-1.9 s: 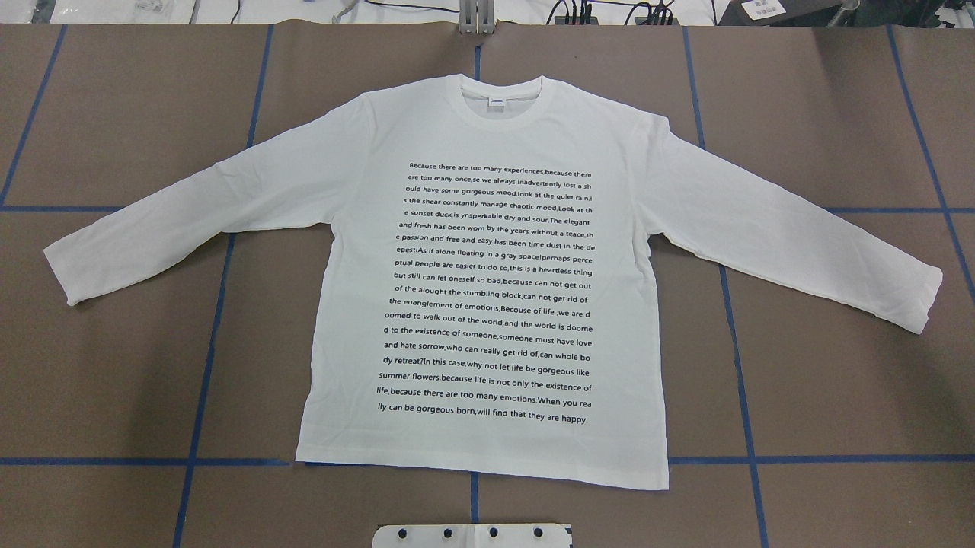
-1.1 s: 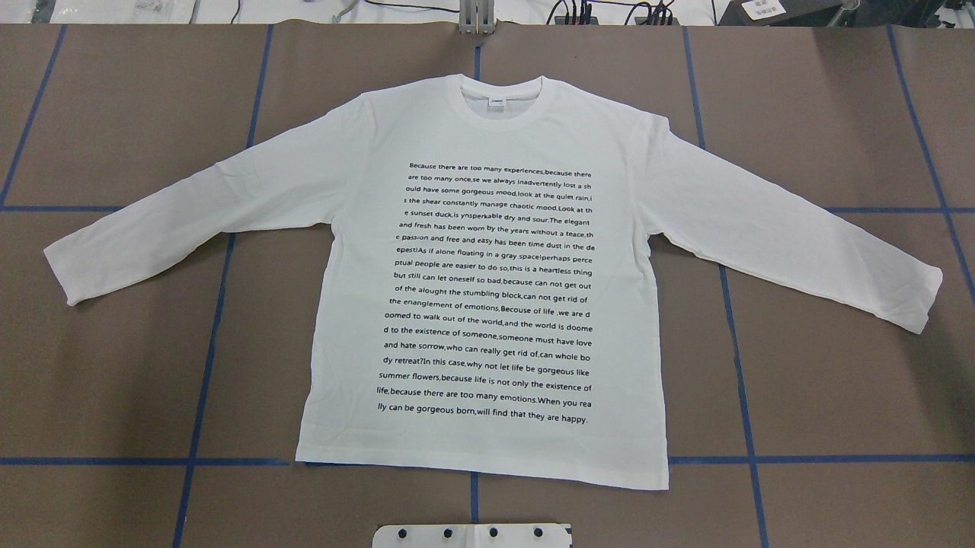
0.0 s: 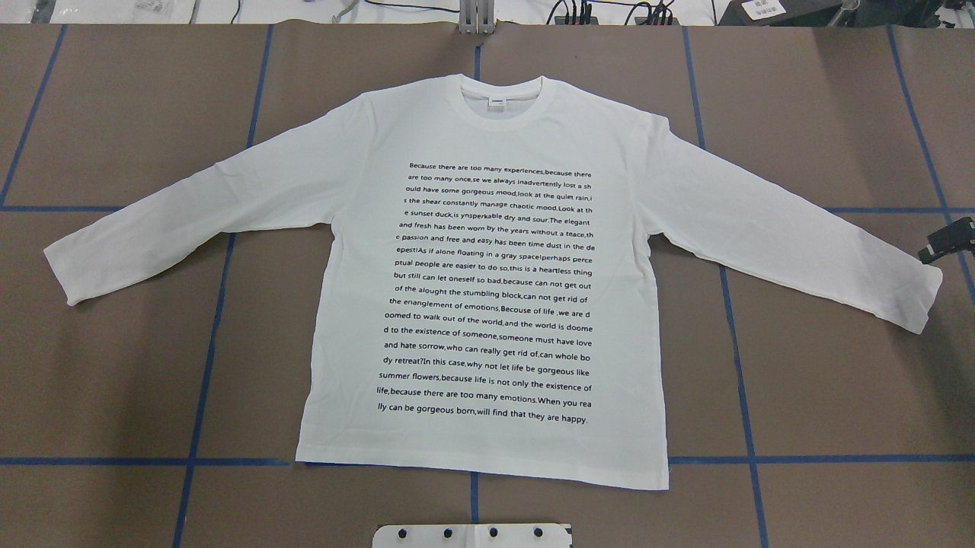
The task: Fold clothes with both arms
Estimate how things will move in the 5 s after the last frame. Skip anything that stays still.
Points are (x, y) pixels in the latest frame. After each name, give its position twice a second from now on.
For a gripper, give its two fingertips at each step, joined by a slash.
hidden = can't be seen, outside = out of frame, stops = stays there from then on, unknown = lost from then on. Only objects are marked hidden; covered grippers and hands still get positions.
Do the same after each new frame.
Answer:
white long-sleeve printed shirt: (494, 271) (494, 271) (494, 271) (494, 271) (494, 271) (491, 271) (480, 272) (464, 274) (454, 277) stops
robot's right gripper: (923, 258)/(973, 256) (922, 264)/(964, 265) (921, 270)/(962, 272) (916, 271)/(952, 273) (924, 270)/(929, 270) (899, 240)/(900, 240) (785, 188)/(786, 188) (588, 141)/(589, 142) (409, 142)/(410, 143) (359, 189)/(360, 189) (351, 184)/(352, 184)

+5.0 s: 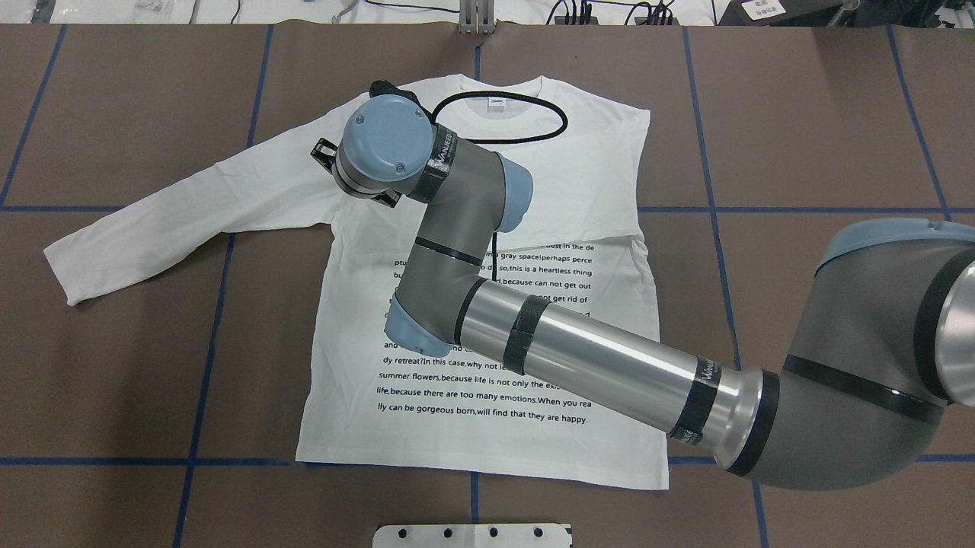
robot's left gripper: outside outside outside outside outside outside/(30, 203) (18, 228)/(56, 228) (29, 242)/(62, 241) (32, 251)/(61, 250) (43, 253)/(55, 252) (53, 249)/(54, 249)
robot's right gripper: (351, 183)/(352, 184) (354, 176)/(355, 177) (342, 163)/(346, 166) (314, 137)/(350, 167) (355, 125)/(401, 170) (483, 131)/(522, 174) (579, 122)/(616, 166) (587, 130)/(624, 174) stops

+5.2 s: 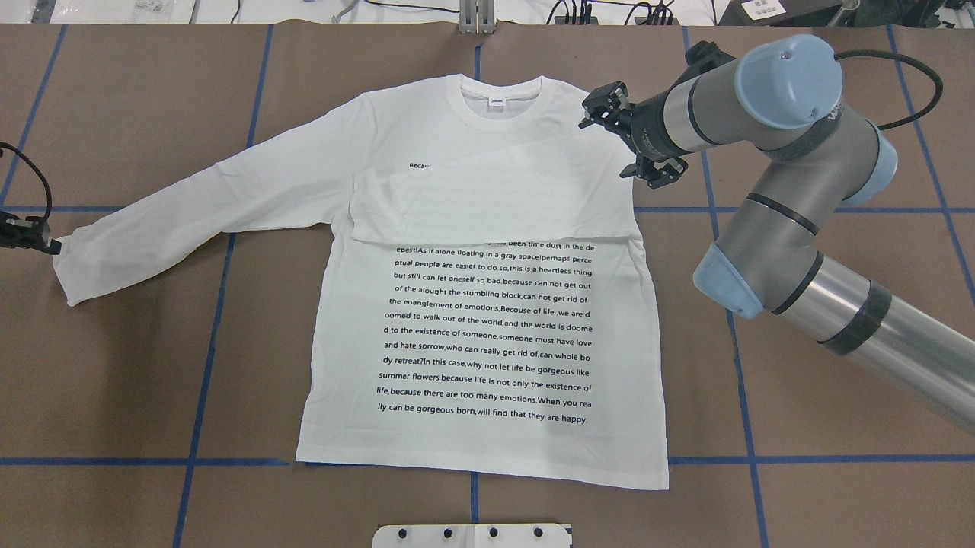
white long-sleeve printed shirt: (454, 277) (459, 278) (468, 279) (478, 280) (486, 284) (490, 287) stops
robot's left gripper: (59, 250)/(60, 250) (108, 231)/(108, 231) (235, 174)/(235, 174) (397, 167)/(398, 166) (524, 165)/(525, 164) (594, 157)/(594, 157) (608, 178)/(609, 178) (623, 187)/(623, 187) (636, 194)/(637, 193) (646, 198)/(663, 190) (630, 198)/(658, 182)
robot's right gripper: (585, 125)/(623, 170) (606, 113)/(643, 160) (629, 115)/(667, 160) (652, 119)/(691, 164) (682, 134)/(723, 178) (698, 145)/(739, 190) (703, 150)/(745, 194) (704, 151)/(746, 195) (706, 153)/(748, 197) (703, 153)/(745, 197) (678, 166)/(721, 208)

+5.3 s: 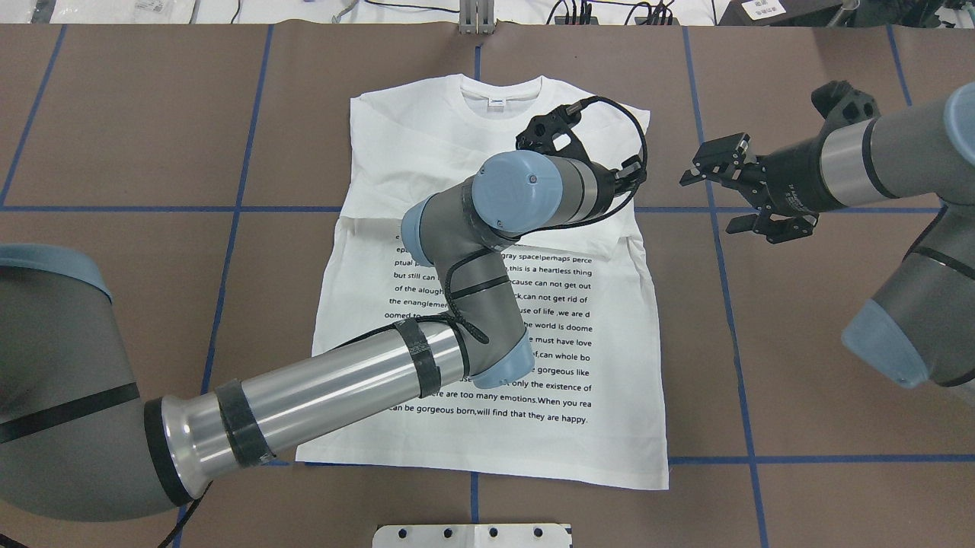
robot's left gripper: (607, 199)/(633, 184) (577, 200)/(602, 185) (529, 201)/(557, 187) (515, 202)/(544, 188) (512, 199)/(541, 185) (508, 197)/(536, 182) (502, 199)/(530, 185) (500, 199)/(528, 185) (498, 200)/(525, 186) (481, 209)/(508, 195) (408, 294)/(438, 282)
robot's right gripper: (683, 181)/(726, 224) (684, 242)/(728, 286) (661, 327)/(709, 367) (634, 405)/(686, 444) (635, 453)/(685, 489) (635, 473)/(680, 504) (644, 479)/(668, 496) (650, 480)/(669, 493) (654, 483)/(666, 491) (658, 486)/(658, 486) (668, 490)/(668, 490)

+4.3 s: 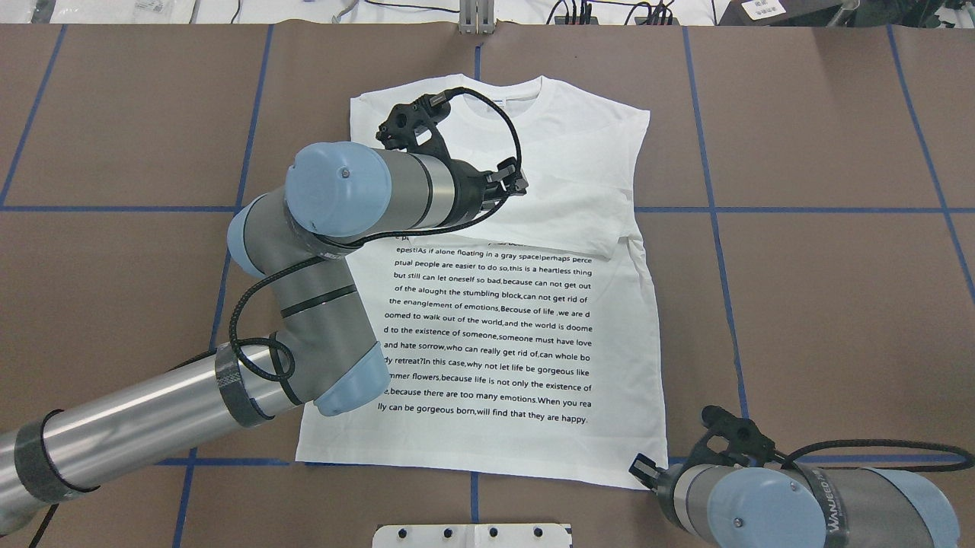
white long-sleeve printed shirt: (492, 289) (495, 293) (498, 297) (504, 301) (504, 301) (504, 301) (504, 301) (504, 301) (504, 301) (504, 301) (502, 310)
robot's left gripper: (493, 202)/(521, 188) (440, 251)/(469, 238) (370, 357)/(401, 346) (333, 430)/(365, 417) (315, 477)/(347, 463) (312, 494)/(343, 480) (314, 497)/(344, 484) (315, 496)/(343, 483) (324, 492)/(339, 486) (335, 484)/(335, 484) (325, 496)/(326, 496)
robot's right gripper: (658, 486)/(658, 486) (662, 489)/(662, 489) (690, 492)/(690, 492) (704, 493)/(704, 493) stops

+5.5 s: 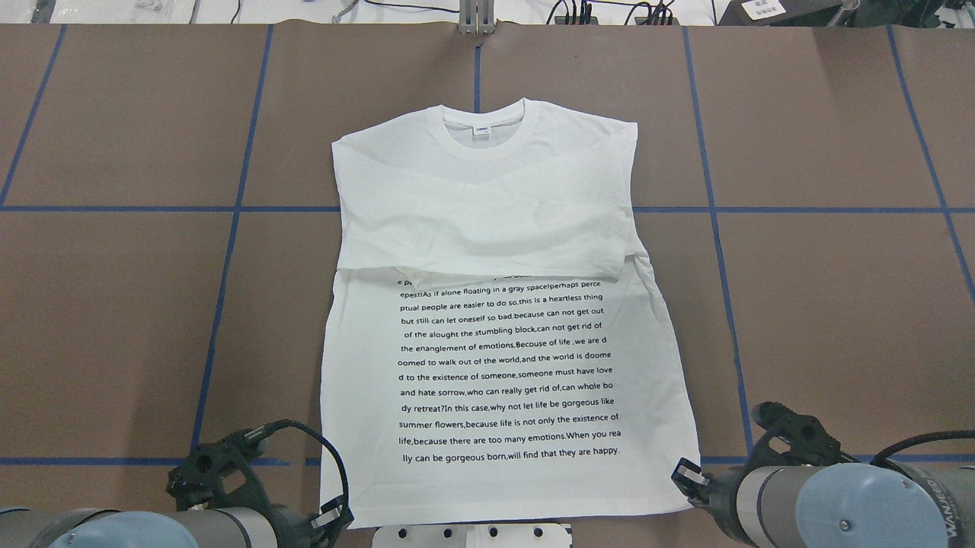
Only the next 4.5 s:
white long-sleeve printed shirt: (497, 324) (495, 300) (494, 262) (492, 232) (494, 213) (490, 207) stops
robot's left gripper: (328, 532)/(328, 532) (330, 477)/(330, 476) (332, 313)/(333, 313) (324, 206)/(324, 206) (328, 145)/(328, 145) (329, 135)/(330, 135) (333, 135)/(333, 135) (331, 133)/(343, 129) stops
robot's right gripper: (695, 497)/(695, 497) (676, 450)/(676, 450) (653, 311)/(653, 311) (662, 184)/(662, 184) (654, 121)/(654, 121) (640, 112)/(640, 112) (635, 124)/(635, 124) (621, 113)/(640, 126) (624, 135)/(654, 158) (640, 223)/(670, 253)

